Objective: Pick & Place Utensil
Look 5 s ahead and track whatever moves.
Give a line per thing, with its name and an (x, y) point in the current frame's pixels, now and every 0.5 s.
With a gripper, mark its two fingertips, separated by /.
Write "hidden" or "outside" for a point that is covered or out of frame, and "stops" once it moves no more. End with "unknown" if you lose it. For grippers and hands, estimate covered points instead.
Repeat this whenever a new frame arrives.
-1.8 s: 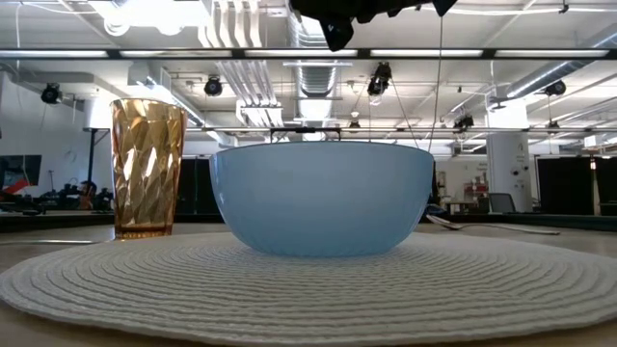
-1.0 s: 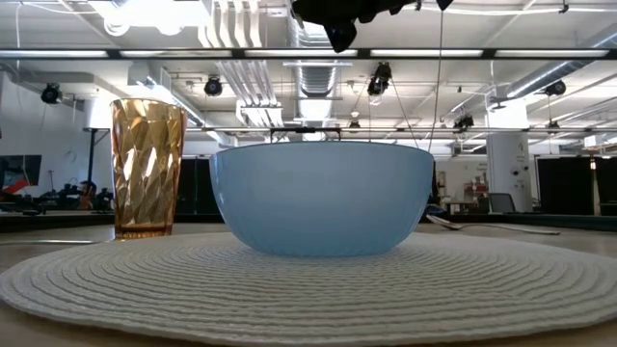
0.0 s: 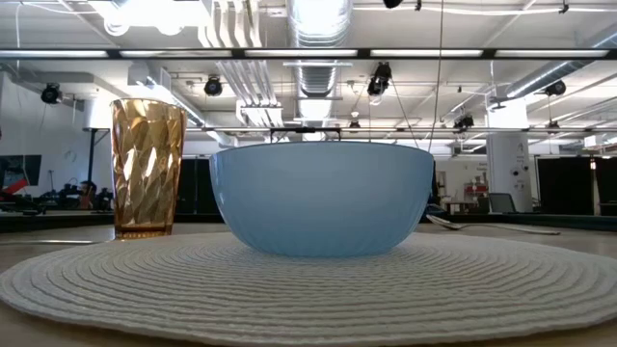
yellow straw: hidden hidden (171, 21) (170, 28) (173, 50) (170, 78) (164, 102) (161, 114) (158, 123) stops
robot's left gripper: outside outside outside outside (190, 25)/(190, 25) (182, 57)/(182, 57) (178, 81)/(178, 81) (175, 90)/(175, 90) (169, 100)/(169, 100) stops

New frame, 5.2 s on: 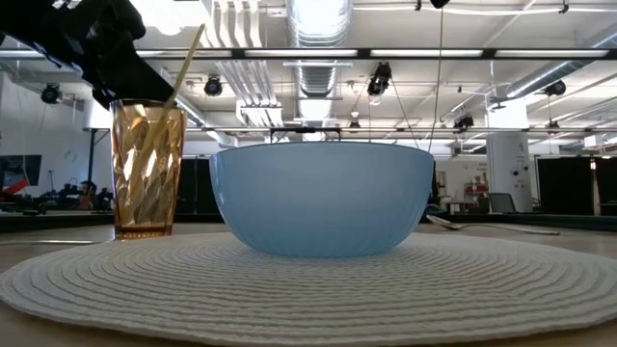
robot's left gripper: (171, 97)/(170, 86) (178, 64)/(176, 48) (183, 15)/outside (196, 7)/outside outside outside outside outside stops
robot's right gripper: outside outside (423, 3)/(419, 12) (440, 55)/(436, 65) (456, 114)/(458, 120) (478, 156)/(485, 159) (483, 174)/(491, 177) (471, 177)/(478, 181) (471, 197)/(477, 198) (487, 226)/(493, 225) (495, 234)/(499, 233)

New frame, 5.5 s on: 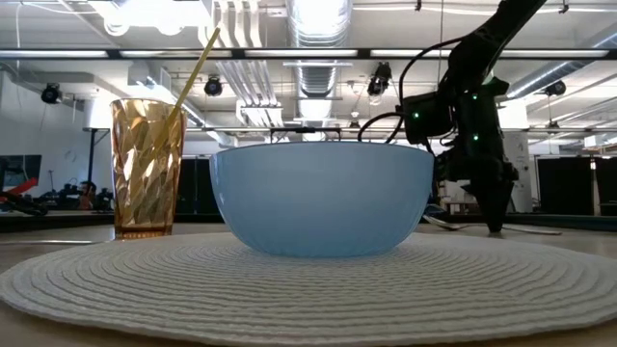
metal spoon: (491, 227) (491, 223) (492, 219) (480, 195) (442, 129) (406, 77) (386, 71) (345, 47) (304, 22) (271, 2) hidden
robot's right gripper: (499, 234)/(499, 234) (497, 231)/(497, 231) (497, 226)/(497, 226) (493, 205)/(493, 205) (446, 132)/(446, 132) (416, 71)/(415, 71) (409, 87)/(408, 87) (375, 76)/(374, 76) (324, 24)/(323, 23) outside outside

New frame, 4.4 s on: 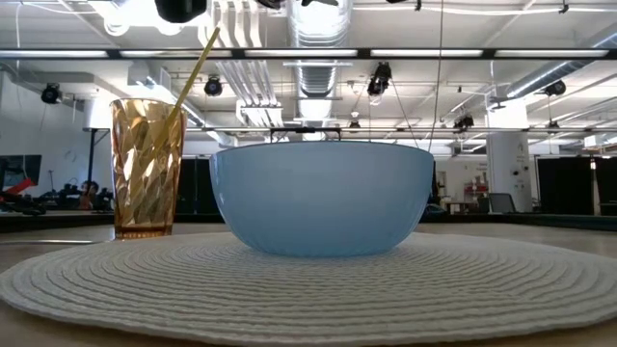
robot's left gripper: outside outside (254, 0)/outside outside outside outside outside outside outside outside outside
robot's right gripper: outside outside outside outside outside outside outside outside outside outside outside/(418, 7)

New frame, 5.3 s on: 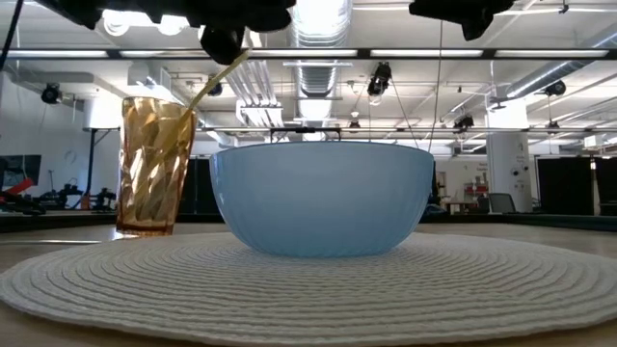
metal spoon: (268, 13) (258, 4) hidden hidden hidden (286, 4) (286, 4) (284, 6) (284, 7) (283, 10) (298, 18)
robot's right gripper: outside/(410, 9) (413, 2)/(410, 12) outside outside outside outside outside outside outside outside outside

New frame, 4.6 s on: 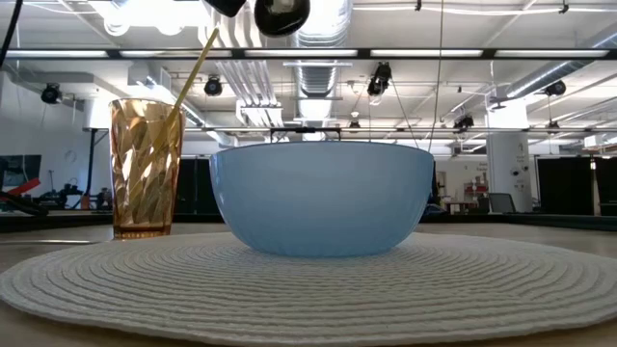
metal spoon: (282, 11) (302, 19) (351, 18) (385, 30) (387, 52) (371, 77) (359, 124) (357, 158) hidden hidden hidden
robot's right gripper: outside outside outside outside (404, 4)/(404, 4) (388, 46)/(388, 46) (373, 87)/(373, 88) (366, 119)/(366, 119) (349, 137)/(349, 137) (350, 145)/(350, 146) (354, 153)/(354, 153)

